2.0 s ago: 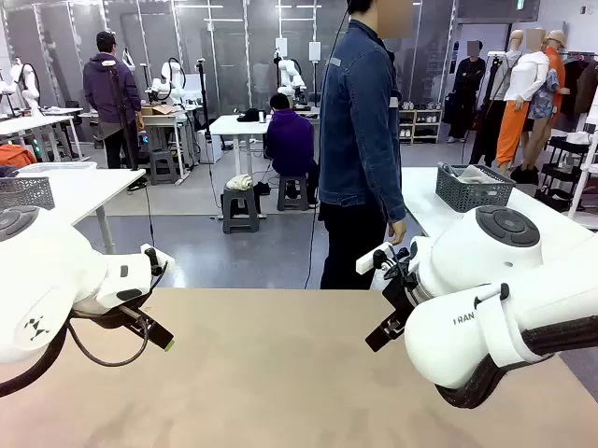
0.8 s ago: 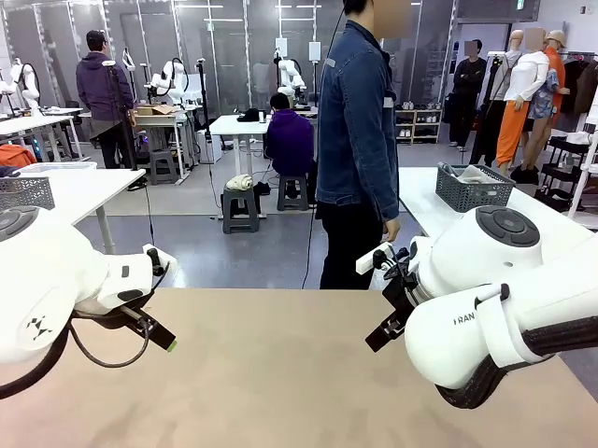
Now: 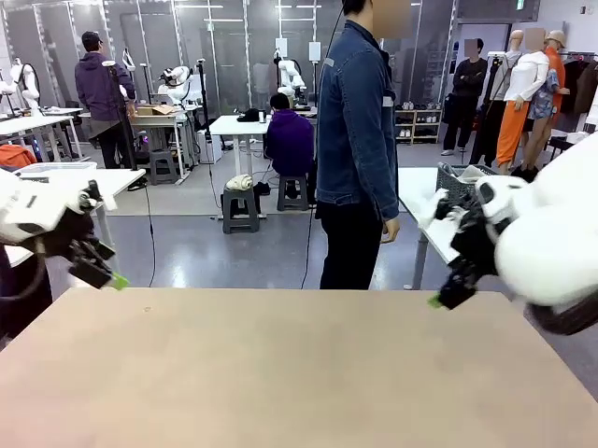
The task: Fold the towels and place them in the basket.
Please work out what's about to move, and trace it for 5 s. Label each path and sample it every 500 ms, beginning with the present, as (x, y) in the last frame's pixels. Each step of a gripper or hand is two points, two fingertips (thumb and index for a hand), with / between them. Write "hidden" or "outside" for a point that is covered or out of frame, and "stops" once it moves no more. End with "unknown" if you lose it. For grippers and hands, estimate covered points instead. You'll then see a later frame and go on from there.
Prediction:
dark grey plastic basket: (475, 188) (475, 188) (475, 188) (475, 188) (475, 188) (475, 188) (475, 188) (475, 188) (475, 188) (475, 188) (467, 178)
hand on the left: (394, 233)/(381, 243) (394, 234)/(380, 243) (395, 234)/(382, 244) (395, 234)/(382, 244) (395, 234)/(382, 244) (394, 234)/(381, 244) (393, 234)/(380, 244) (398, 229)/(386, 237) (422, 214)/(415, 224) (472, 188)/(472, 201) (488, 165)/(488, 180)
robot's left gripper: (120, 285)/(111, 257) (63, 272)/(75, 240) (49, 278)/(68, 247) (48, 277)/(66, 245) (25, 247)/(44, 217) outside outside outside outside outside outside
robot's right gripper: (455, 268)/(437, 301) (507, 242)/(514, 286) (502, 253)/(517, 296) (506, 250)/(520, 293) (518, 230)/(542, 270) outside outside outside outside outside outside

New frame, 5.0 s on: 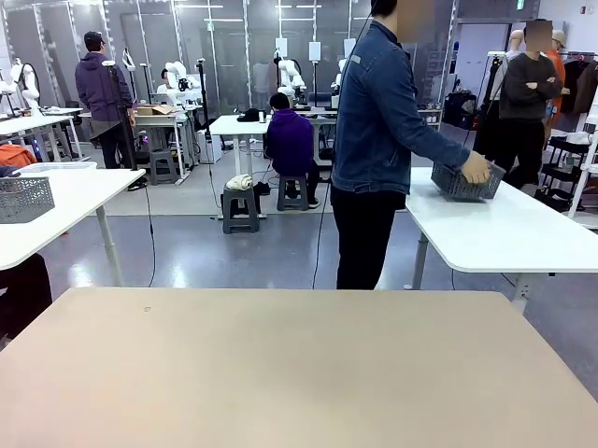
dark grey plastic basket: (467, 178) (477, 113) (480, 103) (485, 95) (493, 112) (477, 181) (515, 201) (554, 222) (562, 226) stops
green towel with loop: hidden hidden (463, 105) (463, 154) (457, 174) hidden hidden (457, 174) stops
green towel: hidden hidden (469, 116) (467, 172) (462, 184) hidden hidden (462, 184) stops
light grey towel: hidden (465, 121) (439, 181) stops
blue-grey towel: hidden hidden hidden (454, 139) (426, 174) stops
hand on the left: (488, 165)/(488, 180) (491, 95)/(494, 108) (494, 84)/(498, 96) (500, 81)/(504, 92) (504, 91)/(508, 105) (494, 171)/(498, 181) (447, 206)/(446, 217) (399, 241)/(394, 252) (394, 246)/(385, 256) (409, 251)/(395, 260) (402, 251)/(392, 264)
hand on the right: outside (446, 103)/(451, 106) (448, 92)/(453, 95) (452, 84)/(458, 88) (461, 91)/(466, 95) (456, 151)/(461, 157) (486, 171)/(484, 180) (515, 190)/(508, 203) (521, 186)/(516, 201) (464, 177)/(467, 191) outside

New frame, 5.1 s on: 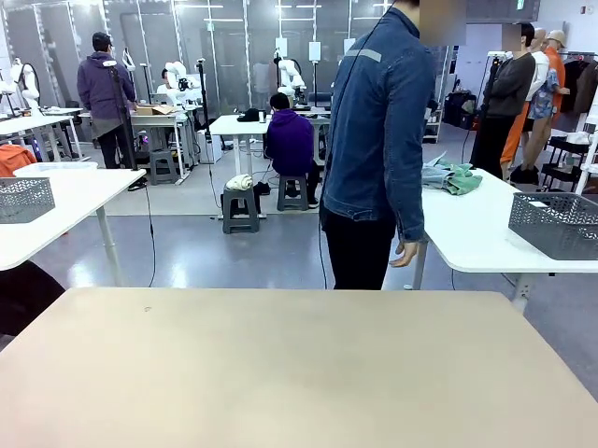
green towel with loop: (457, 174) (457, 174) (455, 168) (450, 132) (416, 109) (348, 174) (280, 239) (259, 345) (261, 355) (263, 366) (264, 370)
hand on the left: (399, 251)/(391, 264) (392, 236)/(380, 245) (380, 229)/(371, 238) (364, 225)/(358, 234) (329, 221)/(326, 232) (274, 213)/(274, 226) (220, 205)/(222, 220) (181, 249)/(176, 267) (207, 257)/(207, 272) (233, 265)/(239, 276) (279, 260)/(283, 271)
hand on the right: outside (443, 147)/(448, 147) (445, 149)/(451, 149) (443, 117)/(449, 118) (420, 94)/(425, 98) (375, 158)/(376, 165) (330, 222)/(327, 232) (356, 245)/(352, 261) (370, 249)/(374, 262) (384, 253)/(397, 263) (375, 241)/(387, 249)

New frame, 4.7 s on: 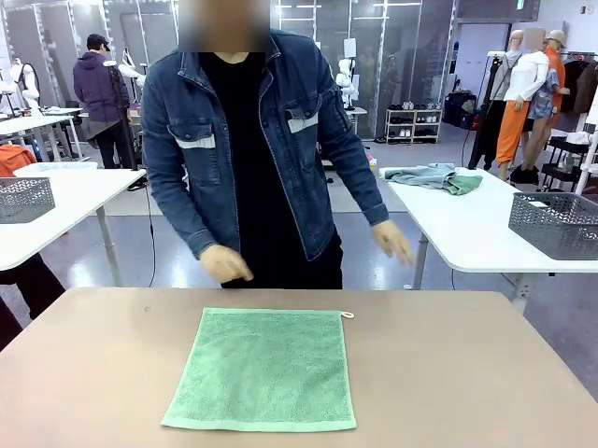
blue-grey towel: (420, 175) (420, 175) (420, 175) (420, 175) hidden hidden hidden hidden (430, 201) (431, 202) (449, 192)
hand on the left: (243, 268)/(251, 278) (304, 254)/(304, 266) (356, 239)/(351, 250) (396, 219)/(387, 227) outside outside outside outside (440, 184)/(439, 193) (453, 186)/(451, 196) (481, 163)/(479, 173)
hand on the right: (390, 255)/(406, 263) (365, 231)/(375, 239) (362, 206)/(368, 212) (391, 176)/(397, 180) outside outside outside (414, 122)/(420, 126) outside outside outside
robot's left gripper: outside outside outside (62, 233)/(83, 212) (39, 319)/(61, 286) (51, 322)/(73, 286) (47, 324)/(71, 288) (73, 338)/(98, 300) (133, 400)/(153, 353) (153, 415)/(171, 367) (156, 430)/(173, 382)
robot's right gripper: outside outside (577, 131)/outside (432, 198)/(438, 235) (397, 294)/(402, 343) (395, 298)/(399, 342) (394, 297)/(398, 340) (381, 306)/(385, 350) (347, 361)/(348, 413) (342, 384)/(342, 437) (347, 391)/(347, 443)

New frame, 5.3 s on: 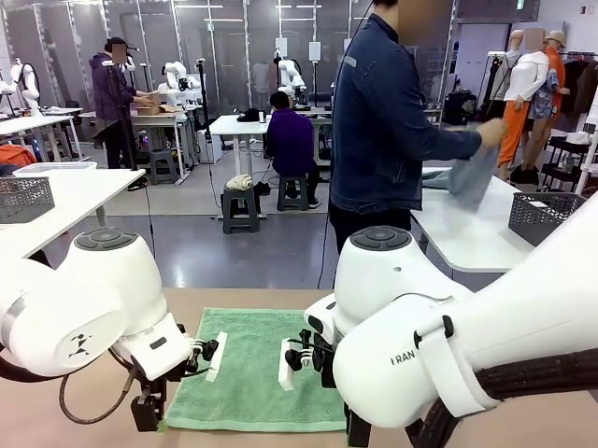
blue-grey towel: (473, 174) (465, 183) (457, 193) (448, 203) (451, 203) (451, 203) (449, 204) (451, 195) (449, 190) (451, 197) (452, 203)
hand on the left: (504, 125)/(505, 135) (493, 145)/(494, 155) (482, 164)/(483, 174) (471, 184)/(472, 193) (484, 192)/(485, 201) (487, 203)/(492, 210) (462, 205)/(464, 214) (431, 200)/(430, 208) (439, 202)/(440, 211) (439, 210)/(443, 218) (445, 212)/(446, 221)
hand on the right: (470, 127)/(477, 130) outside outside outside outside outside (434, 175)/(439, 179) (433, 176)/(442, 179) (444, 168)/(454, 169) (453, 186)/(465, 186) (448, 198)/(461, 201)
robot's left gripper: (161, 433)/(177, 385) (164, 442)/(180, 394) outside/(180, 402) (163, 446)/(179, 405) (164, 445)/(178, 408) (167, 442)/(178, 411) (169, 437)/(178, 413) (175, 424)/(176, 421) (176, 423)/(176, 421) (176, 422)/(177, 420) (189, 409)/(190, 407)
robot's right gripper: (348, 396)/outside (348, 397)/outside (349, 402)/outside (351, 410)/outside (351, 411)/outside (350, 412)/(352, 446) (350, 416)/(352, 443) (350, 422)/(351, 429) (350, 422)/(350, 427) (350, 421)/(350, 426) (345, 409)/(345, 414)

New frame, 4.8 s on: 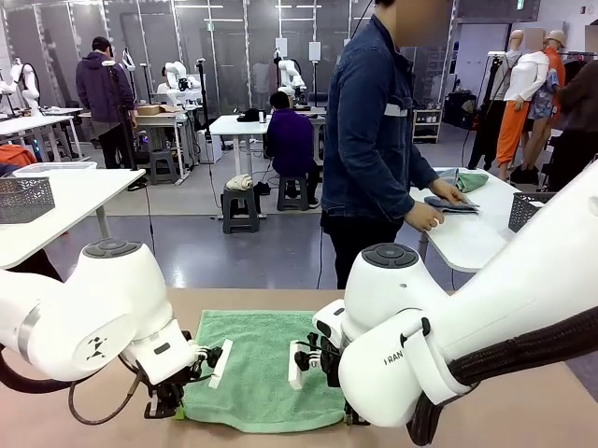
green towel with loop: (266, 371) (266, 361) (265, 352) (265, 349) (265, 346) (265, 344) (265, 340) stops
blue-grey towel: (452, 203) (452, 203) (451, 203) hidden hidden hidden (486, 240) stops
hand on the left: (439, 215)/(442, 222) (453, 209)/(452, 219) (463, 204)/(461, 216) outside outside outside (476, 242)/(477, 251) (454, 246)/(454, 257) outside (418, 257)/(409, 267) (410, 264)/(398, 272)
hand on the right: (454, 201)/(468, 203) (440, 195)/(449, 198) (428, 190)/(435, 194) outside outside outside outside outside outside outside outside
robot's left gripper: (179, 420)/(180, 418) (199, 379)/(199, 377) (191, 350)/(192, 348) (179, 350)/(180, 348) (181, 347)/(181, 345) (191, 329)/(192, 327) (193, 317)/(193, 316) (197, 317)/(198, 316) (202, 319)/(204, 314) (202, 316)/(207, 296) (205, 308)/(212, 283)
robot's right gripper: (349, 419)/(349, 425) (340, 383)/(341, 388) (338, 358)/(339, 363) (346, 351)/(347, 356) (345, 346)/(345, 350) (336, 326)/(336, 330) (337, 313)/(337, 317) (335, 311)/(335, 314) (338, 308)/(338, 314) (335, 296)/(336, 316) (330, 275)/(329, 298)

